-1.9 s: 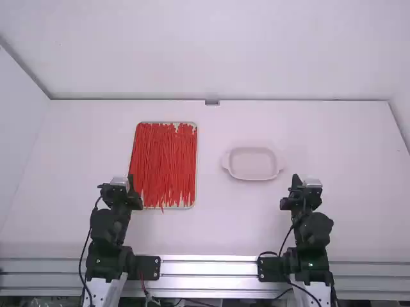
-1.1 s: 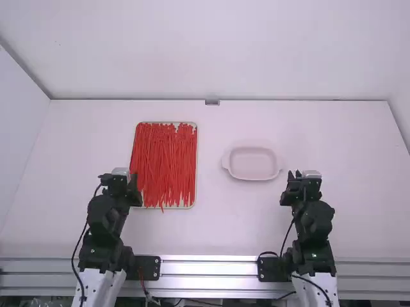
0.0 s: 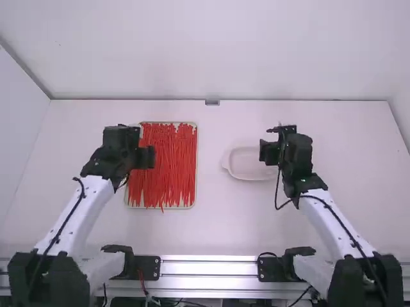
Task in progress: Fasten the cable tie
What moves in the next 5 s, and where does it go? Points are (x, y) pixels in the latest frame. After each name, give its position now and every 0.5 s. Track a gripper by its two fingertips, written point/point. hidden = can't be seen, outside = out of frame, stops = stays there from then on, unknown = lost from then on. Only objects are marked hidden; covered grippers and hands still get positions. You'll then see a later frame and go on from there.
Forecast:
robot's left gripper: (133, 152)/(155, 153) (136, 148)/(161, 149) (134, 146)/(160, 147) (132, 137)/(158, 137) (133, 131)/(160, 131) (134, 131)/(159, 131) (131, 131)/(157, 131) (131, 131)/(157, 130) (131, 131)/(157, 130) (134, 131)/(159, 130) (140, 135)/(161, 135)
robot's right gripper: (263, 141)/(285, 139) (253, 137)/(278, 134) (252, 135)/(278, 132) (252, 135)/(278, 132) (252, 135)/(278, 132) (252, 136)/(277, 133) (254, 136)/(280, 133) (254, 137)/(281, 134) (254, 142)/(281, 140) (251, 145)/(277, 143) (251, 145)/(277, 143)

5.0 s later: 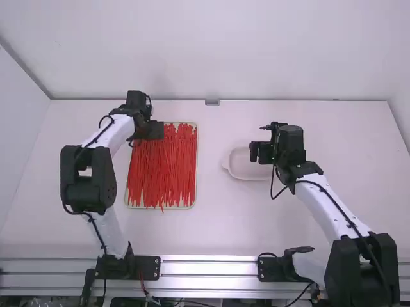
red cable tie: (158, 173) (158, 173) (158, 173) (158, 173) (158, 173) (158, 173) (156, 162) (155, 148) (154, 134) (151, 115) (145, 116)
robot's left gripper: (139, 135)/(161, 134) (146, 141)/(157, 140) (148, 146)/(156, 146) (150, 145)/(154, 145) (150, 148)/(154, 148) (152, 148)/(152, 148) (152, 140)/(152, 140) (153, 121)/(153, 121) (156, 108)/(156, 108) (150, 96)/(150, 96) (144, 99)/(144, 99)

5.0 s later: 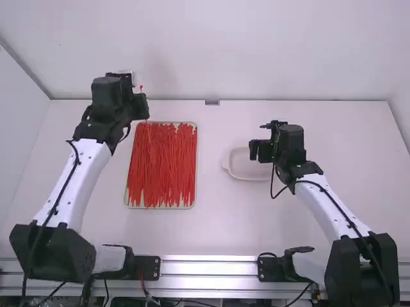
red cable tie: (145, 116) (154, 131) (163, 146) (171, 140) (185, 137) (196, 136) (202, 136) (205, 135) (207, 135) (208, 134) (221, 132)
robot's left gripper: (144, 99)/(144, 99) (148, 121)/(148, 121) (163, 127)/(163, 127) (170, 118)/(170, 118) (184, 111)/(184, 111) (198, 113)/(198, 113) (203, 113)/(203, 113) (207, 112)/(207, 112) (207, 110)/(207, 110) (209, 110)/(209, 110) (193, 104)/(200, 119)
robot's right gripper: (250, 143)/(276, 141) (244, 143)/(269, 140) (232, 145)/(254, 139) (204, 151)/(225, 139) (195, 156)/(217, 141) (199, 155)/(218, 139) (206, 153)/(219, 132) (204, 155)/(215, 131) (202, 151)/(207, 138) (205, 144)/(205, 144) (218, 140)/(218, 140)

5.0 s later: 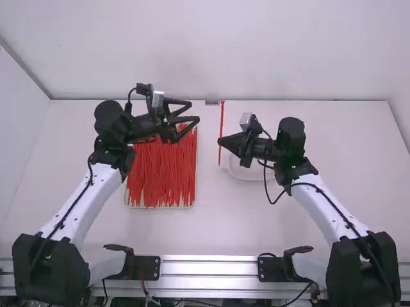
red cable tie: (221, 132) (215, 138) (214, 139) (211, 140) (211, 140) (212, 139) (209, 139) (209, 138) (210, 136) (211, 135) (212, 131)
robot's left gripper: (193, 104)/(200, 119) (193, 105)/(194, 122) (209, 105)/(207, 121) (213, 108)/(211, 121) (213, 113)/(213, 114) (215, 114)/(215, 114) (211, 114)/(211, 114) (211, 115)/(211, 115) (211, 113)/(211, 113) (211, 106)/(211, 106) (209, 102)/(209, 102)
robot's right gripper: (218, 140)/(218, 140) (214, 145)/(214, 145) (212, 146)/(212, 146) (210, 148)/(210, 148) (209, 149)/(209, 149) (211, 147)/(213, 144) (216, 154)/(221, 130) (220, 157)/(223, 128) (220, 154)/(225, 125) (212, 161)/(215, 133) (207, 158)/(212, 135)

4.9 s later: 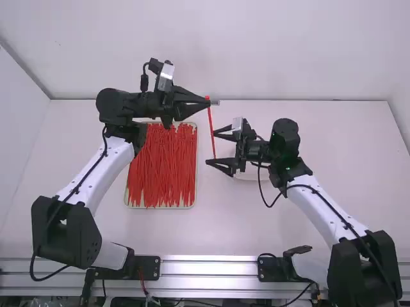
red cable tie: (211, 131) (213, 130) (212, 128) (221, 124) (231, 117) (246, 103) (255, 96) (254, 97) (249, 100) (248, 104) (248, 106)
robot's left gripper: (209, 102)/(209, 102) (209, 100)/(209, 100) (209, 99)/(209, 99) (206, 87)/(205, 103) (193, 84)/(192, 106) (183, 79)/(189, 90) (173, 70)/(188, 75) (186, 74)/(205, 80) (186, 72)/(207, 78) (199, 78)/(219, 85) (217, 82)/(237, 93)
robot's right gripper: (207, 160)/(212, 133) (208, 157)/(212, 139) (210, 149)/(210, 149) (212, 148)/(212, 148) (226, 138)/(226, 138) (239, 124)/(239, 124) (246, 117)/(246, 117) (247, 117)/(247, 117) (247, 122)/(247, 122) (250, 126)/(250, 126) (254, 128)/(254, 128)

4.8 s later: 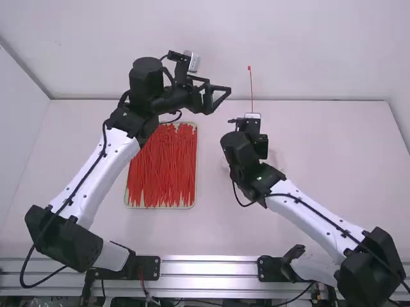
red cable tie: (252, 105) (243, 108) (237, 110) (234, 111) (232, 112) (231, 113) (229, 112) (226, 112) (209, 108) (190, 103) (194, 109)
robot's left gripper: (210, 81)/(229, 91) (219, 81)/(239, 92) (221, 83)/(236, 91) (226, 85)/(233, 89) (229, 87)/(229, 87) (225, 84)/(231, 87) (227, 85)/(227, 85) (227, 85)/(227, 85) (207, 78)/(207, 78) (181, 71)/(181, 71) (193, 81)/(193, 81)
robot's right gripper: (254, 127)/(254, 127) (250, 130)/(250, 130) (240, 132)/(240, 132) (238, 133)/(238, 133) (237, 133)/(237, 133) (237, 134)/(237, 134) (235, 134)/(235, 134) (231, 134)/(237, 133) (219, 130)/(249, 125) (214, 129)/(245, 117) (222, 130)/(247, 112)

